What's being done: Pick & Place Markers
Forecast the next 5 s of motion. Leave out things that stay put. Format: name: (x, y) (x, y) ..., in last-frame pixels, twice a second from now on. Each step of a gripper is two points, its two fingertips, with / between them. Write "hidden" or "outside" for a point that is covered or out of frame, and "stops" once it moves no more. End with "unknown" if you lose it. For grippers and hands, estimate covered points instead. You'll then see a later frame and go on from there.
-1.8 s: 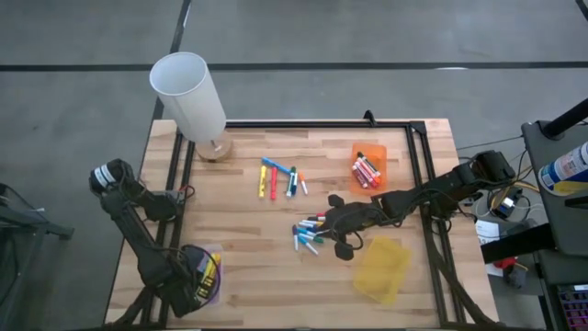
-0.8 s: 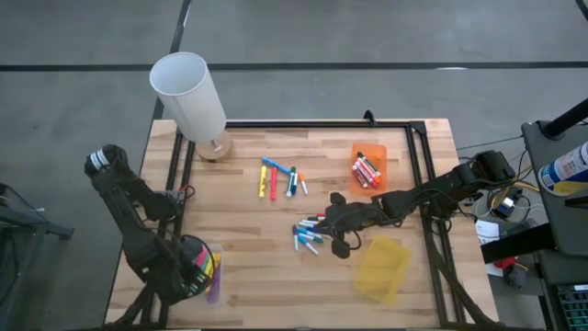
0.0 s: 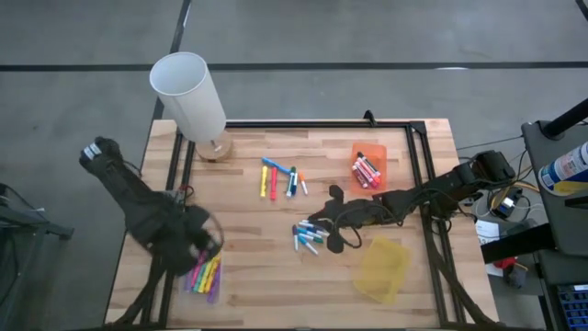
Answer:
yellow marker: (264, 181) (264, 181) (264, 181) (263, 181) (264, 183) (248, 191) (234, 207) (224, 234) (214, 260) (209, 272) (209, 272)
robot's left gripper: (205, 234)/(211, 239) (239, 183)/(245, 186) (260, 176)/(266, 178) (261, 170)/(267, 172) (262, 177)/(268, 179) (257, 178)/(259, 179) (234, 206)/(236, 207) (210, 255)/(213, 256) (205, 268)/(208, 269) (202, 266)/(209, 268) (227, 231)/(234, 233)
robot's right gripper: (309, 221)/(309, 218) (311, 230)/(311, 226) (313, 236)/(313, 232) (314, 240)/(314, 237) stops

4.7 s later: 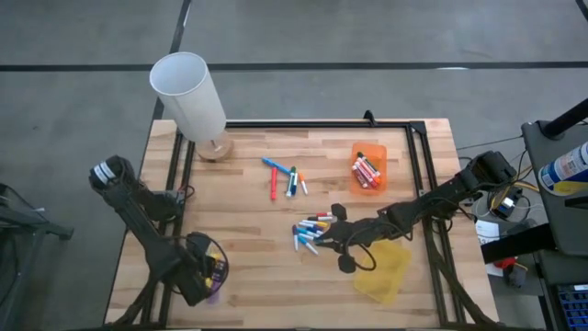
red marker: (273, 183) (273, 183) (273, 183) (273, 183) (272, 183) (268, 185) (257, 201) (239, 233) (217, 261) (206, 270) (201, 270)
robot's left gripper: (202, 264)/(209, 266) (235, 212)/(242, 214) (256, 171)/(263, 172) (269, 170)/(276, 171) (269, 178)/(276, 180) (271, 180)/(273, 181) (259, 194)/(261, 195) (242, 228)/(244, 229) (219, 258)/(221, 258) (204, 270)/(207, 271) (200, 271)/(205, 272)

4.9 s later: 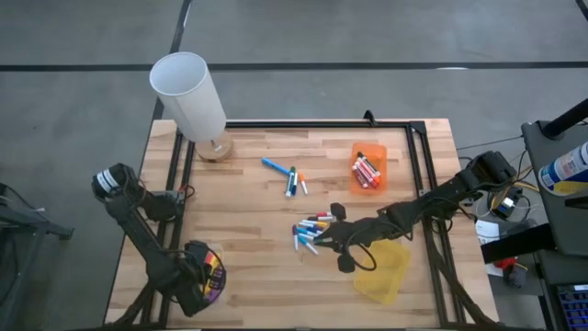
light blue marker: (276, 166) (276, 166) (276, 166) (276, 166) (276, 166) (276, 166) (274, 167) (271, 169) (268, 170) (243, 206) (219, 243)
robot's left gripper: (201, 271)/(205, 272) (198, 269)/(207, 272) (218, 247)/(225, 253) (253, 208)/(257, 217) (263, 169)/(266, 178) (272, 153)/(273, 162) (275, 156)/(275, 164) (273, 162)/(273, 170) (268, 168)/(268, 170) (252, 191)/(254, 194) (227, 235)/(229, 238)
robot's right gripper: (314, 243)/(314, 240) (314, 243)/(314, 240) (314, 243)/(314, 240) (314, 243)/(314, 240) (323, 255)/(322, 252) stops

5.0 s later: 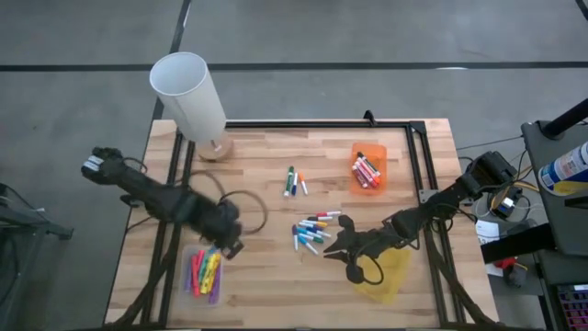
light blue marker: (219, 243) (204, 262) (200, 269) stops
robot's left gripper: (227, 235)/(229, 238) (206, 269)/(209, 270) (199, 269)/(204, 270) (200, 268)/(209, 272) (224, 239)/(233, 243) (250, 212)/(257, 219) (260, 204)/(265, 214) (268, 242)/(265, 255) (267, 246)/(263, 259) (262, 260)/(256, 273) (261, 263)/(255, 275)
robot's right gripper: (324, 256)/(324, 253) (323, 256)/(323, 253) (323, 257)/(323, 253) (323, 255)/(322, 251) (322, 253)/(322, 250) (316, 249)/(316, 245) (310, 210)/(312, 208) (309, 175)/(311, 173) (299, 175)/(301, 174) (285, 178)/(288, 176) (285, 179)/(293, 174)

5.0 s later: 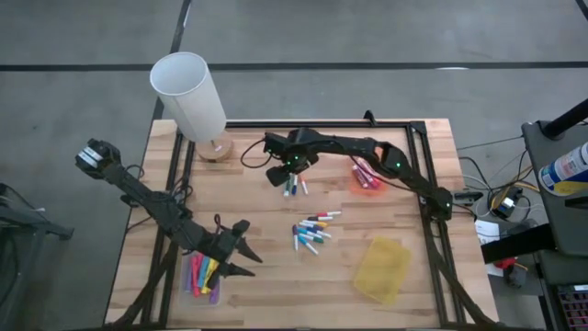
green-capped white marker: (288, 181) (288, 181) (293, 184) (314, 178) (334, 172) (355, 165) (360, 165) (366, 165) (366, 167) (359, 168) (354, 167)
short navy-capped marker: (295, 184) (295, 184) (299, 188) (303, 187) (308, 185) (312, 184) stops
robot's right gripper: (285, 179)/(293, 174) (285, 174)/(293, 170) (289, 180)/(295, 177) (294, 177)/(296, 175) (317, 172)/(318, 170) (345, 160)/(348, 158) (362, 161)/(364, 159) (358, 154)/(361, 154) (362, 161)/(365, 160) (358, 158)/(362, 156) (337, 163)/(338, 160)

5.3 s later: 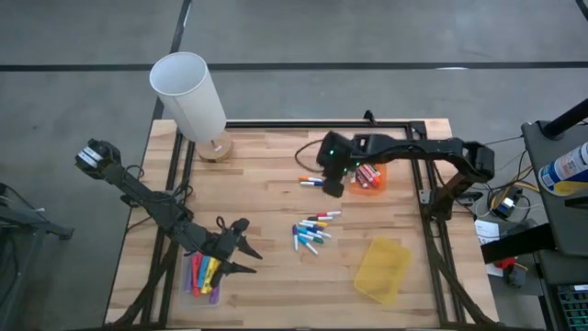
robot's right gripper: (322, 176)/(323, 173) (312, 185)/(313, 178) (311, 189)/(311, 183) (312, 190)/(312, 187) (319, 190)/(320, 189) (329, 215)/(329, 214) (361, 243)/(361, 241) (383, 260)/(383, 258) (385, 261)/(386, 259) (382, 265)/(384, 258) (361, 240)/(362, 233)

